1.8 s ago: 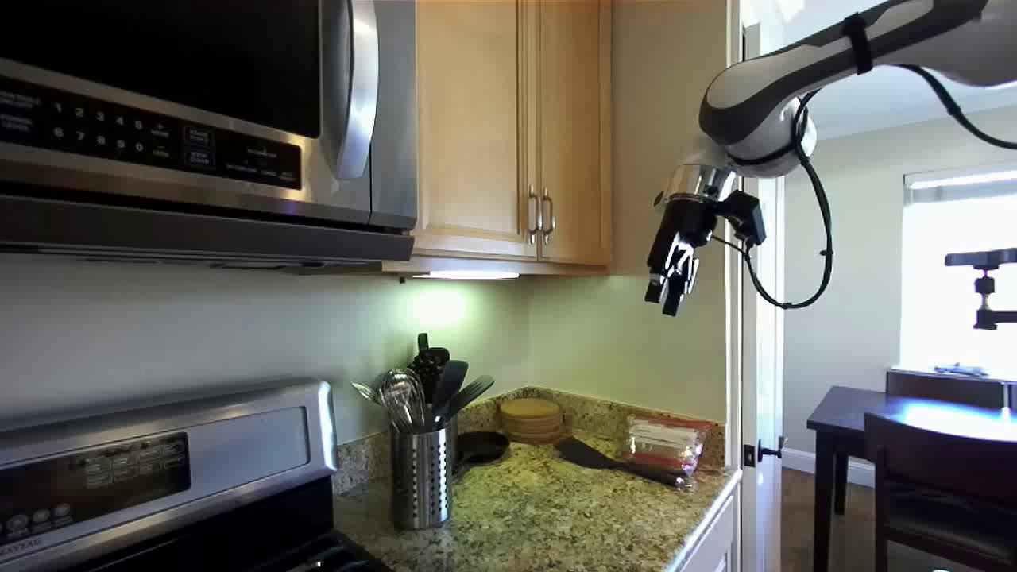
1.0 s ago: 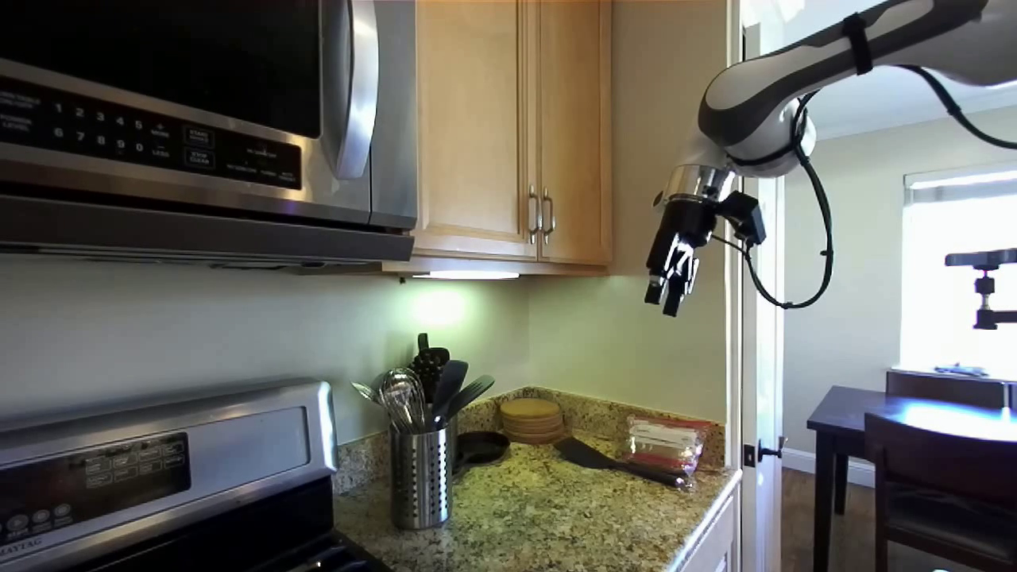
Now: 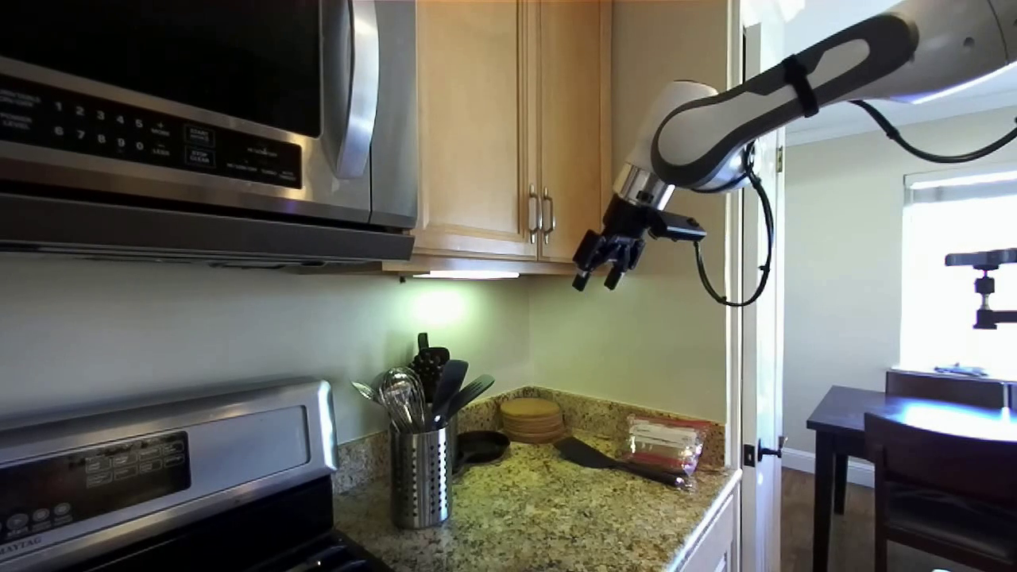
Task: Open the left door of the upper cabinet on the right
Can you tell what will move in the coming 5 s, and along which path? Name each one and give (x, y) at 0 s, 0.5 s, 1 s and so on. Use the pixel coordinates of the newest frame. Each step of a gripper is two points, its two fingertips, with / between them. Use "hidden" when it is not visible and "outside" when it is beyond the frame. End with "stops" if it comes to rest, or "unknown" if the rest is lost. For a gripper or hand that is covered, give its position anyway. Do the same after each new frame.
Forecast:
gripper: (609, 287)/(580, 289) (598, 263)/(569, 263) (596, 261)/(567, 260) (581, 232)/(552, 229) (568, 211)/(542, 206) (555, 212)/(531, 207) (545, 221)/(528, 219) (558, 216)/(535, 215) (544, 219)/(532, 217) (540, 216)/(525, 215) (538, 216)/(534, 215)

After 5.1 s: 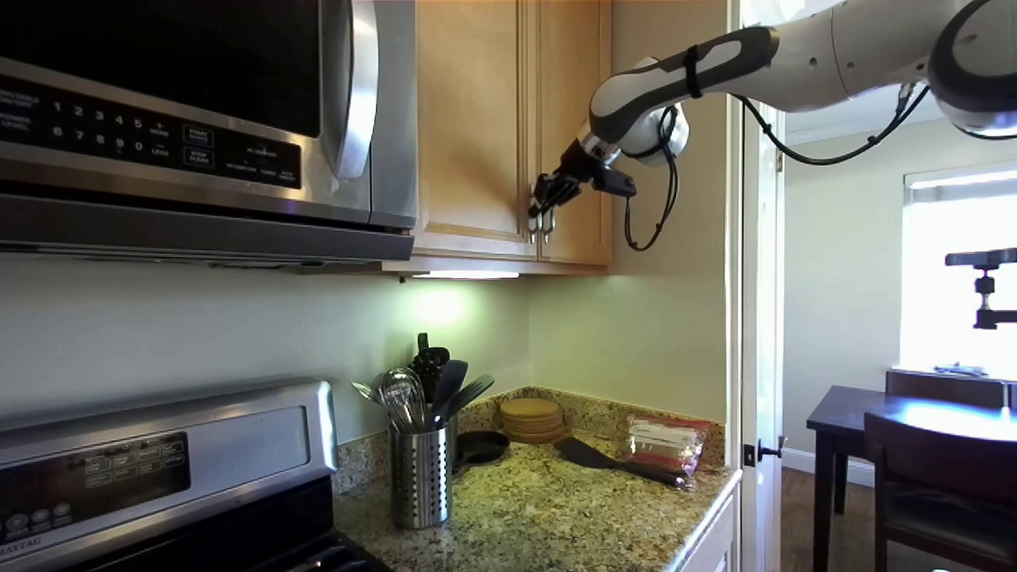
wooden cabinet door: (475, 125) (479, 125) (487, 125) (495, 125) (504, 125) (514, 125) stops
gripper: (538, 216)/(534, 215) (543, 215)/(539, 214) (559, 211)/(553, 211) (573, 206)/(567, 206) (585, 201)/(579, 201) (601, 191)/(595, 191) (598, 165)/(590, 166) (600, 164)/(582, 164) (607, 176)/(587, 171) (616, 185)/(599, 179) (647, 177)/(632, 172)

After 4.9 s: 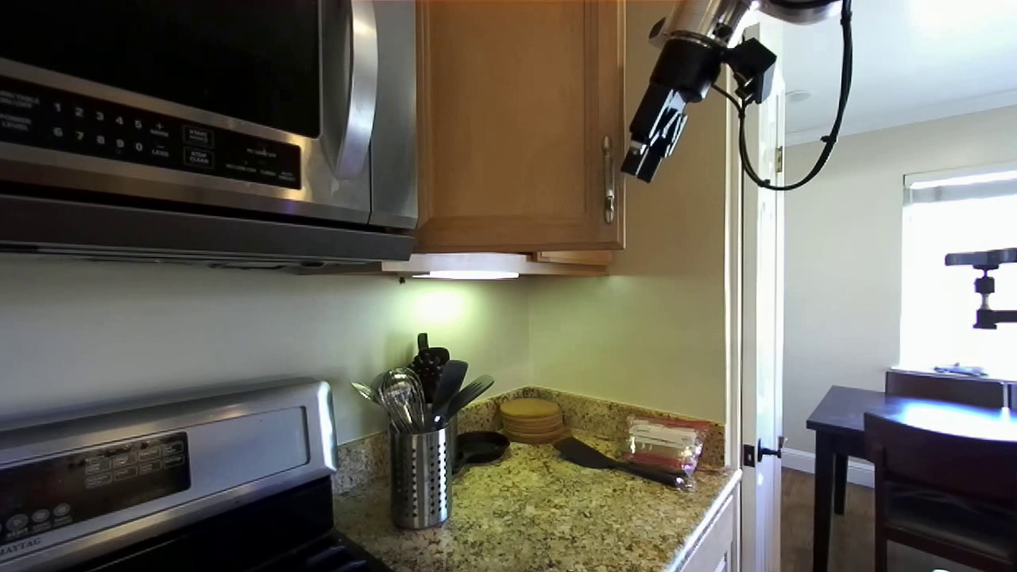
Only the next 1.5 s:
gripper: (643, 180)/(628, 174) (670, 183)/(653, 181) (678, 219)/(661, 219) (678, 224)/(660, 225)

